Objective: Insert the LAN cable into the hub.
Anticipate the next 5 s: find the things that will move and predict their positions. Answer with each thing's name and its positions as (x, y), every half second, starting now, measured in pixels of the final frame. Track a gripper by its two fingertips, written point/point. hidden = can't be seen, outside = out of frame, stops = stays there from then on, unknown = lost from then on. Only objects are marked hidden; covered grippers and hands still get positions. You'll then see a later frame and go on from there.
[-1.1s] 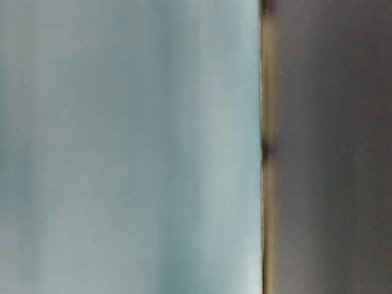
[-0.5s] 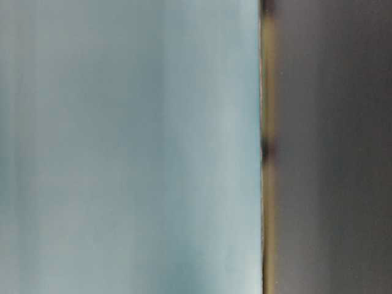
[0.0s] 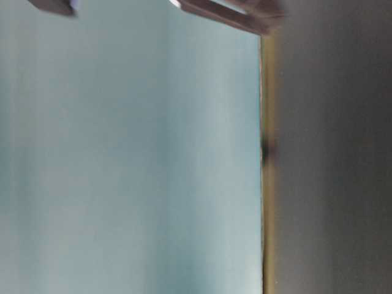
grey USB hub: hidden hidden hidden hidden hidden (374, 245) (349, 248) (348, 250) (349, 250) (329, 233) (329, 230)
blue LAN cable: hidden hidden hidden hidden hidden hidden hidden hidden (390, 104) (368, 82) (359, 85)
left gripper: outside outside (391, 268)/(391, 288) (391, 269)/(391, 289) (388, 260)/(391, 286) (364, 265)/(384, 276) (336, 268)/(362, 279) (334, 271)/(360, 282) (333, 270)/(360, 282) (318, 236)/(343, 247) (318, 233)/(343, 244)
right gripper: (268, 32)/(285, 18) (283, 43)/(305, 27) (298, 53)/(325, 35) (305, 57)/(334, 38) (312, 60)/(344, 42) (357, 79)/(385, 62) (388, 99)/(391, 72) (391, 99)/(391, 77) (391, 88)/(391, 78) (371, 113)/(379, 110) (358, 126)/(368, 123)

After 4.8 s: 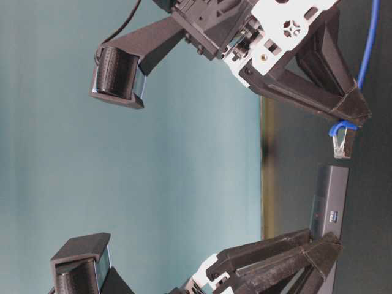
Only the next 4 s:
grey USB hub: (328, 230) (331, 230) (335, 228) (344, 225) (348, 223) (347, 223) (347, 223) (358, 230) hidden
blue LAN cable: (360, 84) (358, 88) (371, 91) (377, 101) (379, 107) (379, 111) (379, 114) (378, 129) hidden
left gripper: (317, 233)/(341, 244) (320, 232)/(345, 243) (326, 228)/(351, 239) (336, 221)/(361, 232) (340, 217)/(364, 227) (339, 214)/(364, 223) (339, 211)/(364, 219) (350, 224)/(375, 232) (355, 228)/(389, 242)
right gripper: (360, 122)/(369, 119) (357, 133)/(366, 130) (366, 135)/(376, 132) (375, 133)/(385, 130) (379, 133)/(389, 130) (379, 136)/(389, 133) (379, 139)/(390, 137) (361, 122)/(389, 119) (356, 99)/(391, 95)

